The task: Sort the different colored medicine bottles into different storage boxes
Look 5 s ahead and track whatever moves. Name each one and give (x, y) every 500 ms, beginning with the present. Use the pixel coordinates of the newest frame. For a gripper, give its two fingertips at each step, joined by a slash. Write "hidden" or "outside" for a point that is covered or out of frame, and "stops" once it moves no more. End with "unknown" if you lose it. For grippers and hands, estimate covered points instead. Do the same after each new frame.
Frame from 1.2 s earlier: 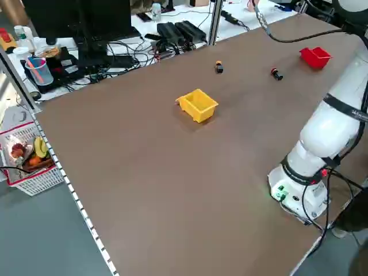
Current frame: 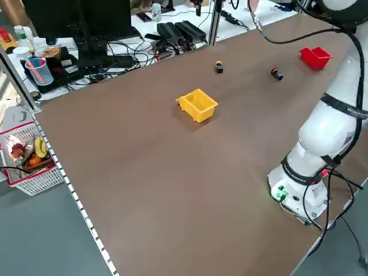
small dark bottle with yellow cap: (219, 67) (219, 67) (219, 67) (219, 67) (219, 67) (219, 67) (219, 67) (219, 67) (218, 67) (215, 67) (209, 67)
small dark bottle with red cap: (277, 74) (277, 74) (277, 74) (277, 74) (277, 74) (277, 73) (278, 65) (278, 61) hidden hidden hidden
left gripper: (199, 16)/(219, 13) (203, 32)/(222, 28) (208, 48)/(225, 44) (210, 58)/(226, 55) (211, 63)/(226, 61) (212, 66)/(227, 63) (213, 67)/(226, 64) (214, 67)/(224, 65) (215, 67)/(223, 65) (212, 66)/(219, 65) (206, 66)/(213, 65)
right gripper: outside outside (276, 53)/(286, 49) (275, 62)/(285, 58) (273, 74)/(283, 70) (274, 74)/(282, 72) (275, 67)/(282, 65) (275, 63)/(282, 60) outside outside outside

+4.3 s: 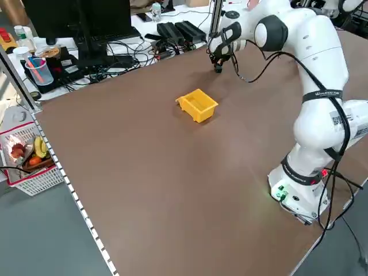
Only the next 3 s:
small dark bottle with yellow cap: (218, 67) (212, 67) (206, 67) (200, 67) (199, 87) (199, 108) (200, 108)
left gripper: (215, 67)/(222, 66) (208, 66)/(216, 65) (202, 66)/(210, 65) (195, 65)/(204, 64) (193, 79)/(205, 78) (192, 93)/(206, 91) (189, 57)/(204, 55)

